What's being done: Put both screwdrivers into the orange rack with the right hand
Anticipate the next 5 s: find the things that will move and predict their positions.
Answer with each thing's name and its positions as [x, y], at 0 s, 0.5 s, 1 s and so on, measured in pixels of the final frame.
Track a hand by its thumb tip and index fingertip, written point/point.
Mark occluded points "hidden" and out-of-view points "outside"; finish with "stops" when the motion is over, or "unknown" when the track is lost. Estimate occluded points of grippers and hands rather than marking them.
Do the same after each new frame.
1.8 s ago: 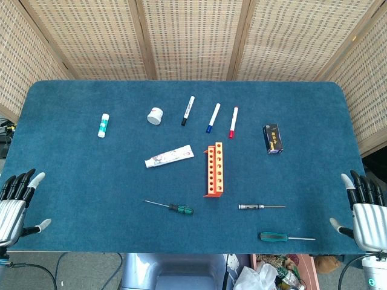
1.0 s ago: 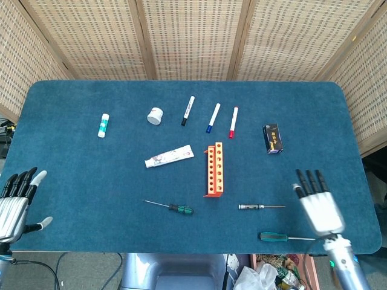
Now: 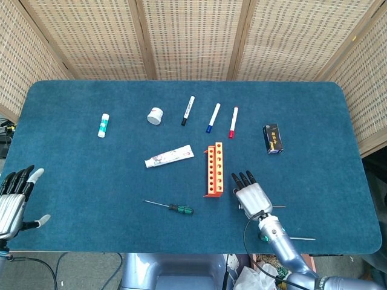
silver precision screwdriver: [259, 207] [259, 207] [260, 207] [260, 207] [260, 206] [258, 203] [256, 194] [255, 181] [249, 175] [239, 174] [233, 173]
left robot hand: [50, 216]/[42, 170] [49, 216]/[42, 169] [49, 216]/[42, 169] [49, 216]/[42, 169] [49, 216]/[43, 169] [50, 216]/[43, 169] [50, 217]/[44, 170] [50, 217]/[43, 170] [49, 215]/[41, 167] [45, 210]/[35, 162] [44, 210]/[34, 162]
right robot hand: [242, 210]/[235, 192] [243, 210]/[236, 194] [244, 209]/[238, 197] [244, 209]/[242, 200] [244, 209]/[241, 200] [243, 207]/[240, 197] [245, 199]/[242, 190] [252, 185]/[251, 176] [254, 175]/[253, 166] [244, 173]/[243, 164] [239, 173]/[238, 164]

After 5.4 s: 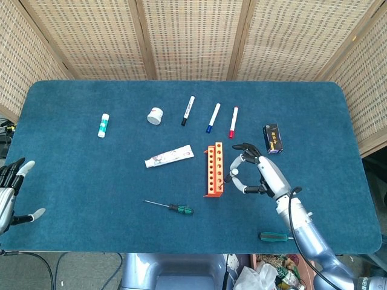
silver precision screwdriver: [228, 178] [228, 179] [227, 182] [225, 184] [224, 184] [223, 186] [221, 187] stops
right robot hand: [233, 178]/[232, 169] [233, 178]/[231, 169] [232, 181]/[230, 173] [228, 183]/[227, 174] [227, 183]/[225, 175] [226, 185]/[224, 176] [224, 186]/[223, 177] [224, 185]/[223, 177] [223, 187]/[222, 179] [222, 192]/[220, 178] [221, 205]/[219, 170]

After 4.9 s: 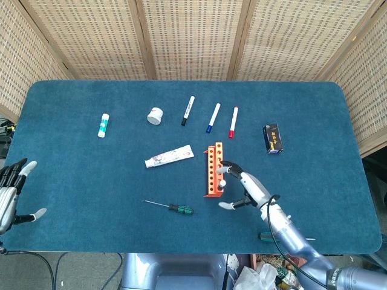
teal-handled screwdriver: [284, 237] [284, 237] [284, 237] [284, 237] [284, 237] [283, 237] [283, 237] [281, 235] [274, 226] [264, 200] [262, 175]
right robot hand: [220, 204]/[218, 172] [227, 207]/[224, 162] [252, 225]/[245, 187] [262, 241]/[252, 214] [267, 245]/[259, 222] [272, 246]/[266, 227] [271, 243]/[267, 228] [269, 240]/[266, 227] [264, 232]/[262, 218] [263, 205]/[264, 192] [263, 181]/[266, 166]

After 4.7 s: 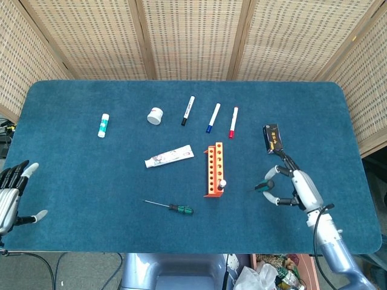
teal-handled screwdriver: [262, 187] [261, 167] [252, 151] [236, 147] [230, 152] [228, 153] [226, 153] [223, 152] [221, 152] [221, 152] [224, 153]
right robot hand: [265, 193]/[267, 178] [262, 173]/[265, 158] [253, 156]/[256, 141] [237, 152]/[239, 137] [230, 156]/[232, 142] [228, 157]/[230, 143] [226, 158]/[228, 144] [223, 157]/[225, 142] [222, 157]/[224, 142] [222, 157]/[224, 143] [225, 158]/[226, 143]

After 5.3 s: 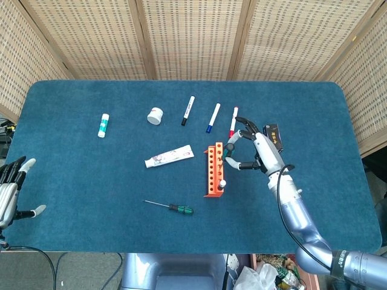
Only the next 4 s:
teal-handled screwdriver: [227, 153] [227, 155] [224, 159] [222, 161] [221, 163] [221, 165] [222, 165] [227, 166] [227, 165]
right robot hand: [227, 158]/[229, 144] [227, 159]/[229, 145] [225, 163]/[226, 150] [223, 165]/[224, 152] [222, 168]/[224, 154] [221, 169]/[223, 156] [221, 171]/[222, 156] [221, 175]/[221, 155] [227, 175]/[226, 144]

